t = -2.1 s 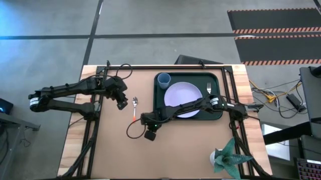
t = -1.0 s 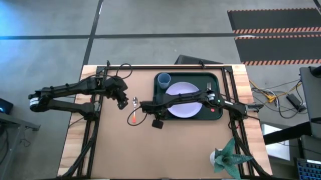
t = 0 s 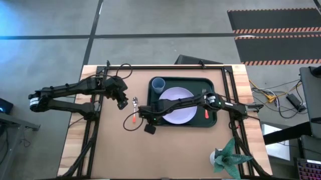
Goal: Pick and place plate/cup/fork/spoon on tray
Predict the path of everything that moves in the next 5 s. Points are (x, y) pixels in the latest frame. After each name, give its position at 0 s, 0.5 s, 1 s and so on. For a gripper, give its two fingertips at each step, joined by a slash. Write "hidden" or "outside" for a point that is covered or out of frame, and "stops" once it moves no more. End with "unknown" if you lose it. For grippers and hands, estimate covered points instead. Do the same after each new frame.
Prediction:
dark green tray: (182, 102) (182, 102) (178, 107) stops
lavender plate: (178, 105) (178, 105) (174, 111) stops
blue cup: (158, 85) (158, 85) (153, 91) (152, 92) (152, 92) (152, 92) (152, 92) (152, 92) (152, 92) (152, 92) (154, 91)
fork with orange handle: (206, 103) (206, 103) (202, 107) (201, 109) stops
robot's left gripper: (126, 95)/(128, 99) (126, 95)/(128, 99) (126, 95)/(128, 99) (124, 98)/(126, 101) (125, 104)/(127, 106) (131, 103)/(133, 104) (117, 105)/(119, 108) (126, 110)/(129, 111) (134, 109)/(137, 110) (134, 111)/(136, 112) (137, 108)/(137, 108)
robot's right gripper: (149, 123)/(149, 123) (150, 119)/(150, 119) (147, 129)/(147, 129) (146, 116)/(146, 116) (169, 90)/(169, 90) (168, 96)/(168, 96) (146, 104)/(146, 104) (163, 91)/(163, 91) (170, 89)/(170, 89) (173, 91)/(173, 91) (173, 92)/(173, 92)

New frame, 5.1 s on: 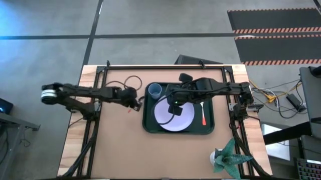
spoon with orange handle: (136, 104) (129, 95) (127, 90) (129, 88) (130, 87) (130, 86) (131, 86) (133, 87) stops
robot's left gripper: (137, 104)/(137, 104) (129, 95)/(129, 95) (126, 89)/(126, 89) (126, 87)/(126, 87) (131, 86)/(131, 86) (129, 85)/(129, 85) (129, 85)/(129, 85) (132, 87)/(132, 87) stops
robot's right gripper: (173, 93)/(173, 92) (164, 97)/(164, 97) (146, 110)/(146, 110) (139, 109)/(139, 109) (131, 109)/(131, 109) (128, 104)/(127, 103) (128, 97)/(128, 94) (128, 92)/(128, 89) (128, 91)/(128, 89) (128, 92)/(128, 92) (129, 93)/(129, 92)

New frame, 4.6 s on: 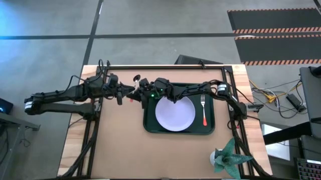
spoon with orange handle: (135, 88) (135, 88) (135, 88) (134, 88) (135, 88) (135, 88) (136, 90) (141, 90) (154, 91) (173, 95) (191, 100)
robot's right gripper: (128, 93)/(128, 93) (129, 94)/(129, 92) (133, 93)/(133, 90) (133, 93)/(133, 91) (133, 91)/(133, 91) (132, 92)/(132, 92) (138, 93)/(138, 93) (142, 93)/(142, 93) (167, 89)/(167, 89) (194, 96)/(194, 96) (199, 108)/(199, 108)

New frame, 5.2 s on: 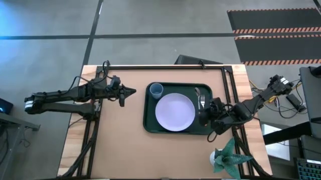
spoon with orange handle: (199, 102) (199, 105) (199, 108) (200, 111) (201, 112) (201, 113) (200, 114) (199, 114) stops
robot's right gripper: (199, 111)/(199, 111) (200, 113)/(200, 113) (198, 117)/(198, 117) (198, 118)/(198, 118) (198, 119)/(198, 119) (200, 121)/(200, 121) (199, 122)/(199, 122) (197, 123)/(197, 123) (196, 122)/(196, 122) stops

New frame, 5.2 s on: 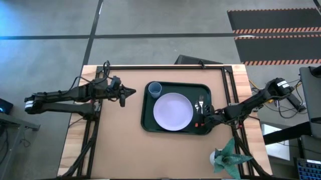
robot's right gripper: (194, 121)/(195, 121) (194, 119)/(195, 120) (198, 115)/(199, 115) (197, 120)/(198, 120) (196, 120)/(196, 120) (197, 115)/(197, 115) (198, 113)/(198, 113) (195, 117)/(195, 117) (195, 113)/(195, 113) stops

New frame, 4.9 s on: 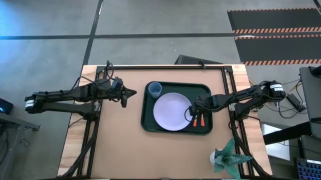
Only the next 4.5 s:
robot's left gripper: (136, 91)/(136, 91) (136, 91)/(136, 91) (136, 91)/(136, 91) (136, 91)/(136, 91) (136, 91)/(136, 91) (136, 92)/(136, 92) (139, 82)/(139, 82) (156, 69)/(156, 69) (164, 76)/(164, 76) (166, 78)/(166, 78)
robot's right gripper: (196, 110)/(196, 110) (195, 109)/(196, 109) (195, 113)/(195, 113) (192, 111)/(192, 111) (190, 110)/(191, 110) (196, 105)/(196, 105) (181, 82)/(181, 82) (176, 83)/(176, 83) (184, 76)/(184, 76) (184, 79)/(184, 79)

